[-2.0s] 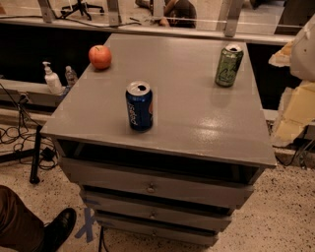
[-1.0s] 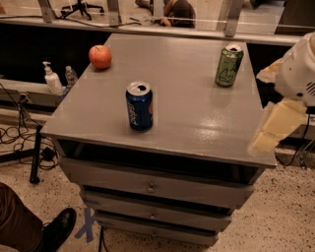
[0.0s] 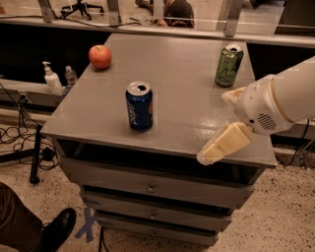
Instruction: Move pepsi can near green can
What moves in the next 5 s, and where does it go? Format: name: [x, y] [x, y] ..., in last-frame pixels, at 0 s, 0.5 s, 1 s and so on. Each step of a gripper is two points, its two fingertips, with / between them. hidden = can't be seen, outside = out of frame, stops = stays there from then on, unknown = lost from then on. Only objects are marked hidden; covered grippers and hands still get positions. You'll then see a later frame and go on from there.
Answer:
robot gripper: [200, 160]/[223, 96] [194, 160]/[219, 98] [188, 155]/[211, 95] [181, 150]/[204, 92] [177, 152]/[201, 95] [164, 152]/[188, 104] [155, 158]/[185, 103] [152, 159]/[183, 104] [147, 156]/[177, 103] [139, 151]/[170, 101] [128, 145]/[158, 99]

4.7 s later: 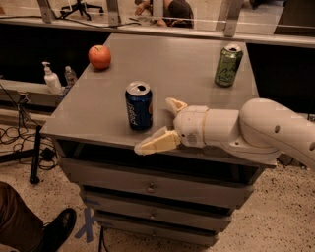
blue pepsi can: [140, 106] [136, 106] [132, 107] [128, 107] [133, 102] [139, 98] [143, 97] [154, 91] [174, 79] [199, 69] [221, 64]
robot gripper: [136, 150]/[167, 100] [123, 142]/[154, 98] [110, 134]/[141, 95] [103, 124]/[128, 95] [112, 114]/[132, 92] [119, 109]/[139, 88] [124, 107]/[143, 87] [134, 100]/[154, 81] [153, 88]/[175, 69] [177, 78]/[202, 60] [198, 72]/[224, 55]

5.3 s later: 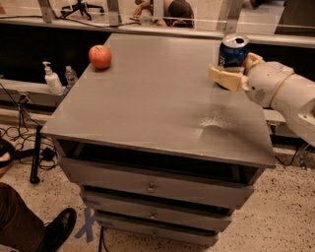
blue pepsi can: [232, 62] [243, 69] [254, 77] [251, 78] [247, 77] [246, 78] [246, 78] [245, 79] [246, 80] stops
robot gripper: [210, 70]/[235, 53] [221, 75]/[246, 60] [232, 80]/[256, 66] [229, 80]/[253, 67] [227, 78]/[250, 66] [227, 78]/[250, 67] [226, 78]/[249, 68] [223, 80]/[251, 69] [217, 85]/[260, 71] [213, 88]/[267, 69] [213, 86]/[269, 62]

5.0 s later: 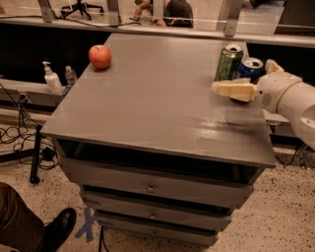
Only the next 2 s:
robot gripper: [213, 86]/[269, 62] [225, 75]/[291, 33] [234, 68]/[306, 15] [241, 64]/[313, 5] [251, 60]/[313, 0]

